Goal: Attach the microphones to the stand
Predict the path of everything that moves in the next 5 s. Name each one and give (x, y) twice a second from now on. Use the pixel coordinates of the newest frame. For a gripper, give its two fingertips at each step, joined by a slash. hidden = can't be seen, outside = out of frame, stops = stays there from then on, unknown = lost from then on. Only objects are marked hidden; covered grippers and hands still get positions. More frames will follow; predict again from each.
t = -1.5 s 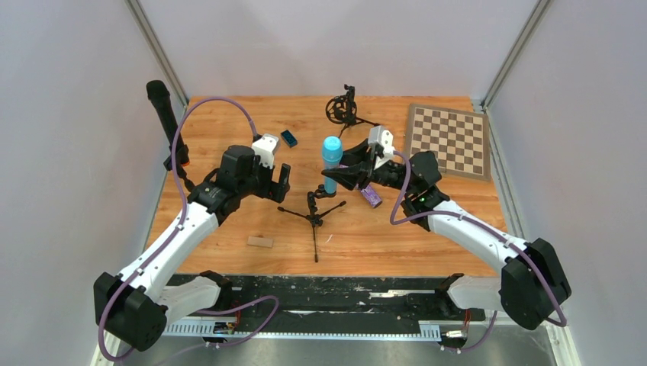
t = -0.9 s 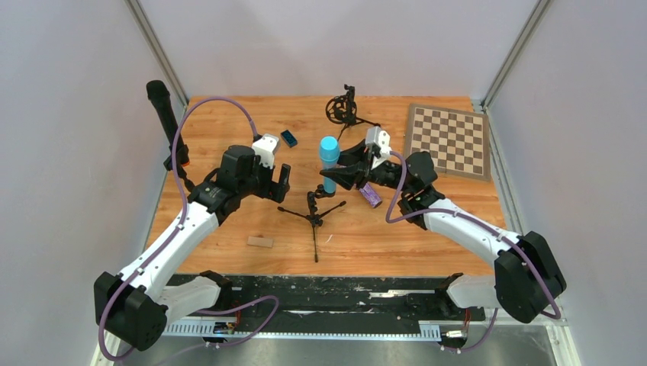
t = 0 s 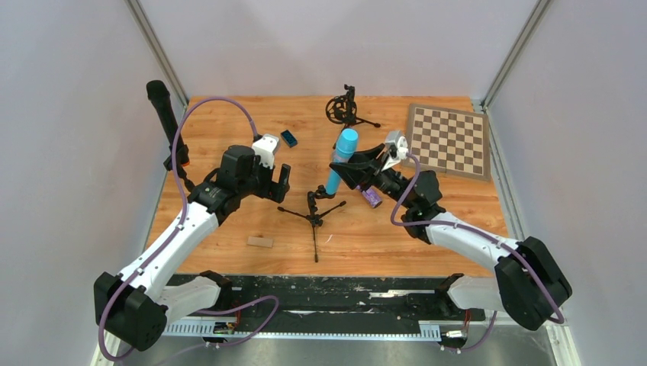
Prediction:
robot's left gripper: (262, 176)/(288, 187) (262, 176)/(288, 187) (262, 176)/(288, 187) (262, 176)/(288, 187) (262, 175)/(288, 187) (266, 174)/(291, 189) (274, 177)/(295, 197) (289, 196)/(304, 220) (298, 190)/(311, 214) (309, 184)/(320, 209) (314, 188)/(321, 203)
robot's right gripper: (330, 163)/(335, 156) (323, 173)/(328, 163) (323, 166)/(329, 158) (327, 170)/(332, 161) (319, 191)/(329, 171) (332, 202)/(345, 177) (341, 225)/(354, 203) (338, 234)/(348, 215) (337, 234)/(346, 215) (333, 230)/(341, 214) (327, 228)/(334, 213)

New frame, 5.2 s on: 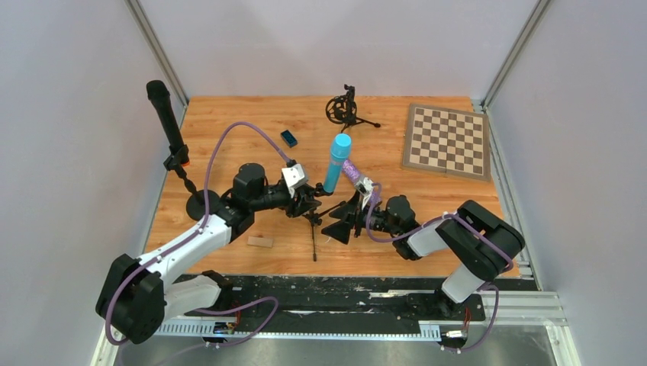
blue microphone: (338, 163) (337, 164) (337, 157) (335, 145) (325, 132) (308, 114) (284, 96) (259, 77) (244, 74) (241, 75) (235, 77)
black tripod stand with clip: (313, 216) (313, 217) (311, 214) (307, 208) (302, 201) (293, 191) (275, 177) (258, 163) (248, 161) stops
robot's left gripper: (316, 191)/(321, 202) (317, 192)/(321, 203) (314, 187)/(319, 199) (312, 176)/(317, 188) (305, 169)/(312, 181) (294, 153)/(303, 162) (276, 133)/(286, 140) (250, 121)/(262, 126) (237, 120)/(249, 123) (236, 121)/(249, 125) (226, 109)/(255, 119)
robot's right gripper: (321, 229)/(328, 214) (311, 229)/(321, 214) (307, 224)/(320, 209) (307, 224)/(320, 210) (307, 223)/(323, 207) (314, 214)/(332, 194) (342, 208)/(364, 194) (347, 213)/(369, 200) stops

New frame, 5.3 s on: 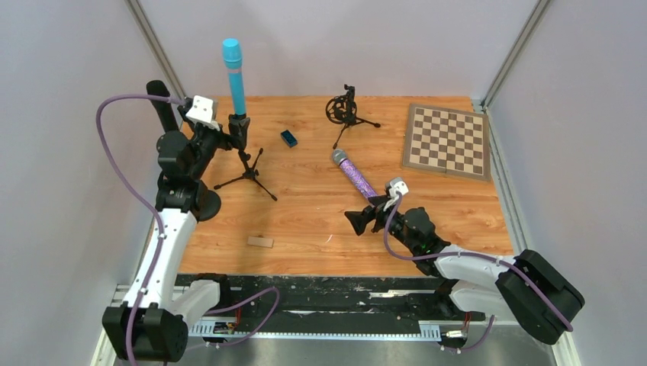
black tripod stand with ring shock mount: (347, 113) (347, 113) (347, 113) (347, 113) (347, 113) (346, 113) (344, 111) (341, 107) (333, 92) (333, 104) (327, 149)
robot's left gripper: (215, 109)/(247, 118) (242, 139)/(269, 150) (276, 165)/(300, 181) (261, 172)/(287, 189) (263, 171)/(289, 188) (263, 171)/(289, 188) (263, 171)/(289, 188) (263, 170)/(289, 188) (263, 170)/(289, 188) (260, 169)/(286, 187) (255, 168)/(282, 185)
robot's right gripper: (345, 212)/(367, 199) (339, 203)/(360, 190) (352, 181)/(372, 181) (346, 139)/(360, 146) (341, 115)/(347, 127) (339, 98)/(342, 107) (337, 101)/(339, 106) (334, 98)/(337, 101) (330, 85)/(333, 85) (332, 94)/(333, 93) (333, 153)/(333, 150)

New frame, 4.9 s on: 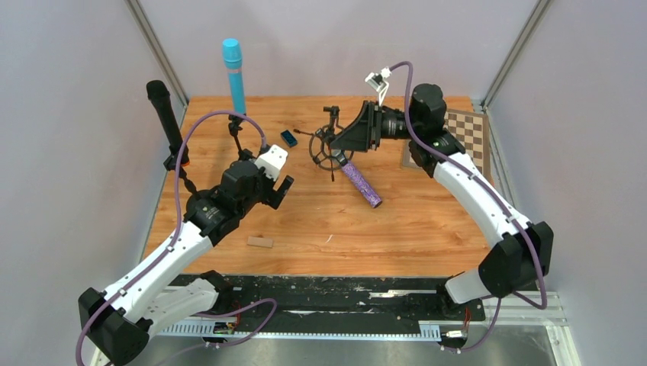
black tripod stand with ring shock mount: (328, 144) (325, 187) (321, 211) (317, 210) (319, 209) (322, 213) (322, 213) (322, 213) (322, 209) (321, 204) (321, 201)
robot's right gripper: (332, 143)/(333, 140) (331, 192)/(332, 190) (323, 217)/(323, 214) (315, 208)/(315, 206) (324, 180)/(329, 178) (325, 188)/(342, 176) (312, 217)/(336, 191) (318, 217)/(341, 191) (329, 212)/(352, 188) (337, 206)/(362, 185) (342, 200)/(369, 183)

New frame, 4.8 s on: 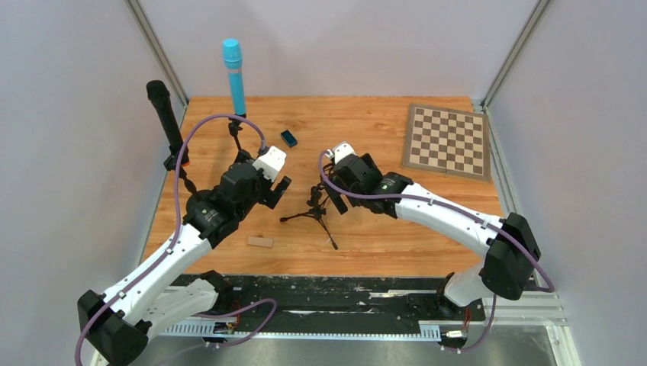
purple glitter microphone: hidden hidden (357, 178) (357, 178) (357, 178) (357, 178) (362, 179) (379, 180) stops
robot's right gripper: (341, 200)/(368, 183) (344, 205)/(370, 190) (366, 205)/(391, 200) (361, 185)/(385, 184) (351, 172)/(368, 172) (345, 175)/(359, 174) (353, 176)/(363, 174) (373, 178)/(384, 178) (368, 180)/(394, 176) (371, 180)/(387, 177) (376, 180)/(386, 177)

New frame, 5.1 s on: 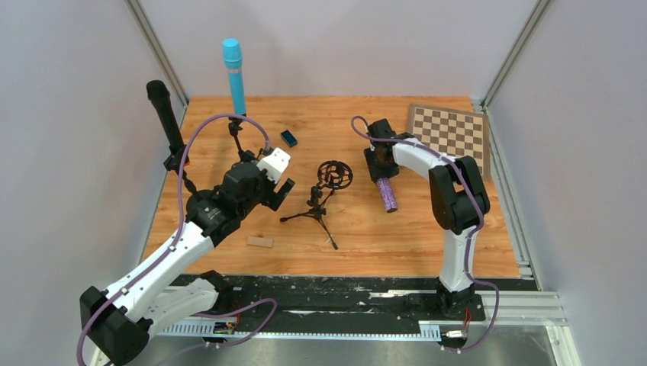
purple glitter microphone: (383, 179) (385, 167) (380, 149) (377, 148) (371, 147) (363, 145) (354, 145) (347, 139) stops
robot's left gripper: (256, 169)/(282, 187) (257, 170)/(283, 188) (264, 172)/(289, 191) (271, 152)/(296, 168) (289, 152)/(309, 170) (286, 159)/(307, 177) stops
robot's right gripper: (377, 180)/(386, 177) (376, 164)/(386, 162) (370, 150)/(380, 146) (368, 150)/(377, 145) (362, 153)/(369, 145) (351, 151)/(356, 141) (345, 152)/(347, 140) (339, 142)/(343, 132) (336, 137)/(340, 128) (337, 138)/(342, 130) (340, 141)/(344, 132)

